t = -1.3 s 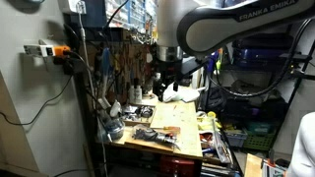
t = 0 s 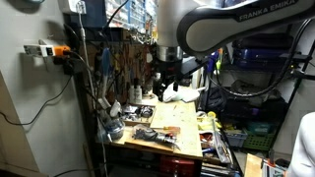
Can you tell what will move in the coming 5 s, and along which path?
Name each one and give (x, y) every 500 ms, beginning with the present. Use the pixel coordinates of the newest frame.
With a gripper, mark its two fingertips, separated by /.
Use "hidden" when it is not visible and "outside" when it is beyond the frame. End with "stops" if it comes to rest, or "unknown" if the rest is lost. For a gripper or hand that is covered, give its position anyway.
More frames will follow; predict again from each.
gripper: (175, 90)/(161, 100) (179, 87)/(165, 94) (188, 86)/(174, 90) (186, 96)/(172, 96) (186, 97)/(171, 97) (181, 103)/(167, 104) (173, 114)/(160, 114) (166, 116)/(153, 116) (162, 117)/(150, 116) (167, 116)/(154, 117) (172, 115)/(160, 116)

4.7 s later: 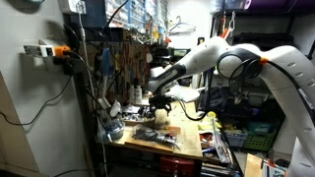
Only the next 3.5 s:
wooden tray of small parts: (136, 115) (143, 115) (154, 116) (163, 116) (168, 116) stops
gripper: (168, 116)/(156, 117) (175, 114)/(163, 116) (186, 115)/(174, 116) (199, 115)/(186, 116) (204, 114)/(191, 114) (204, 111)/(191, 112) (195, 100)/(182, 101) (190, 91)/(179, 94)

